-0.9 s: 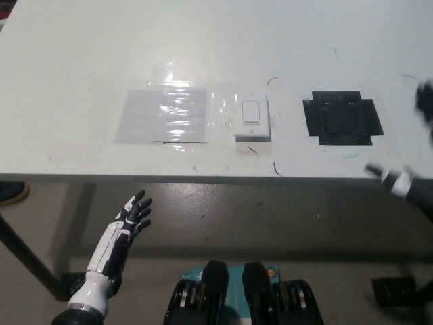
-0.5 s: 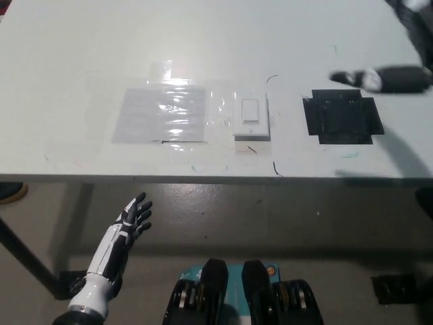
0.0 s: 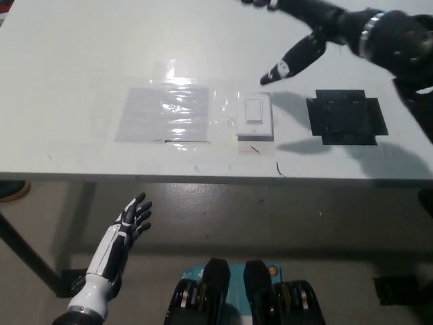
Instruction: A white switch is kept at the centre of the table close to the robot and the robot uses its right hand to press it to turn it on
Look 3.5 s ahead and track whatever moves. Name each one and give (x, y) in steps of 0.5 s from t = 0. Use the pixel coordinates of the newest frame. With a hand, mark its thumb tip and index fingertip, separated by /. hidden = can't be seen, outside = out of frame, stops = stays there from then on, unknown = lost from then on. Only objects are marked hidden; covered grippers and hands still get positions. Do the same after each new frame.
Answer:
left hand: (133, 205)/(144, 194) (139, 207)/(144, 192) (140, 206)/(145, 191) (141, 204)/(146, 189) (142, 203)/(146, 188) (140, 202)/(146, 187) (139, 199)/(145, 186) (138, 197)/(144, 183)
right hand: (261, 83)/(242, 0) (259, 135)/(228, 74) (258, 148)/(225, 93) (262, 171)/(227, 118) (267, 175)/(231, 122) (271, 114)/(247, 46) (301, 107)/(290, 17) (342, 152)/(338, 43)

